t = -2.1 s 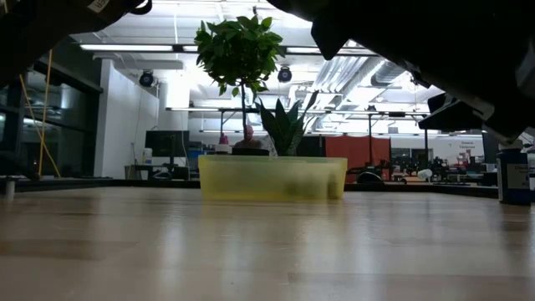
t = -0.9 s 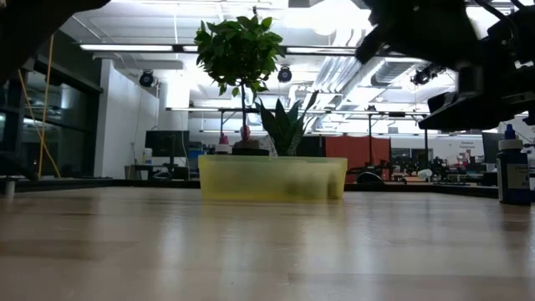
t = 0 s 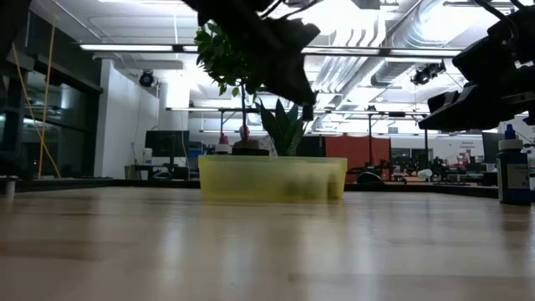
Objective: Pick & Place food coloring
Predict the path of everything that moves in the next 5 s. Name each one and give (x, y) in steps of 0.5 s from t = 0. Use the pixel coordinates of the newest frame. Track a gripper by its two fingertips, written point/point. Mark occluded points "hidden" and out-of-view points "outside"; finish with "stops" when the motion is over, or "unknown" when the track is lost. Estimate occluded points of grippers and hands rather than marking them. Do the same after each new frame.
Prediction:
robot's left gripper: (312, 103)/(314, 101) (284, 130)/(287, 129) (278, 148)/(281, 147) (286, 161)/(288, 160) (281, 168)/(284, 167) (283, 169)/(285, 169) (283, 168)/(287, 168) (282, 168)/(289, 167) (300, 137)/(306, 136) (345, 57)/(350, 52) outside

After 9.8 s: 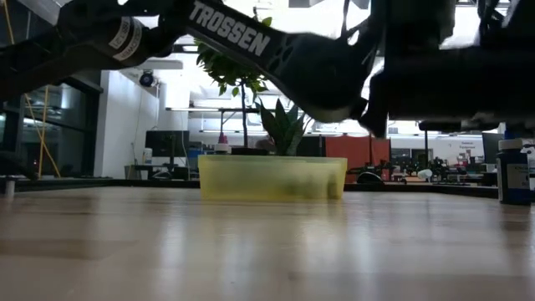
robot's left gripper: outside outside outside outside outside (311, 32)/(311, 32) (224, 34)/(224, 34) (183, 24)/(183, 24) (164, 45)/(164, 45) (143, 60)/(143, 60) (139, 77)/(139, 77)

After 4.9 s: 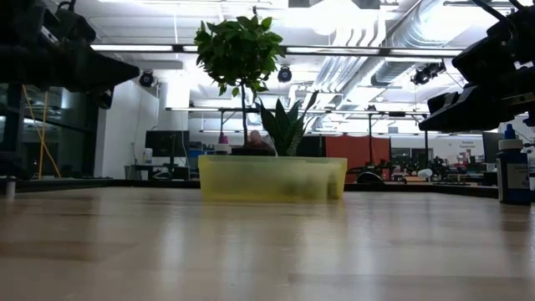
robot's left gripper: (138, 76)/(138, 76) (140, 93)/(140, 93) stops
robot's right gripper: (423, 128)/(423, 128) (423, 128)/(423, 128) (423, 128)/(423, 128) (423, 128)/(423, 128) (416, 128)/(416, 128) (413, 81)/(413, 81) (419, 62)/(419, 62) (470, 93)/(471, 95) (497, 102)/(510, 105) (495, 115)/(511, 114) (507, 127)/(533, 125)

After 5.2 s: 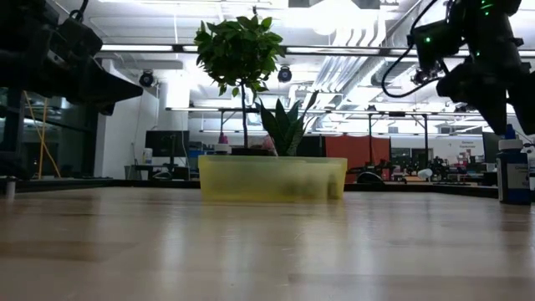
blue food coloring bottle: (513, 168) (513, 168) (513, 168) (513, 168) (513, 168) (516, 168) (530, 168) stops
robot's right gripper: (506, 133)/(533, 131) (501, 138)/(530, 134) (500, 138)/(531, 134) (494, 139)/(527, 135) (493, 149)/(528, 144) (505, 148)/(520, 146) (510, 146)/(512, 146) (498, 146)/(515, 144) (528, 127)/outside (528, 136)/outside (513, 138)/outside

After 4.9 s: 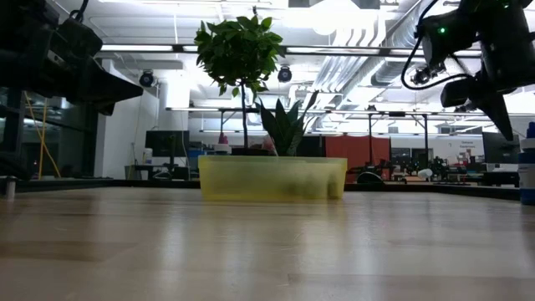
blue food coloring bottle: (533, 168) (533, 168) (533, 168) (533, 168) (533, 168) (531, 168) (527, 168) (526, 167) (521, 166) (518, 159) (507, 147)
robot's right gripper: (516, 138)/outside (521, 136)/outside (521, 138)/outside (522, 142)/outside (517, 146)/outside (513, 147)/outside (512, 151)/outside (514, 149)/outside (510, 149)/(532, 145) (506, 141)/(527, 138) (501, 128)/(519, 128)

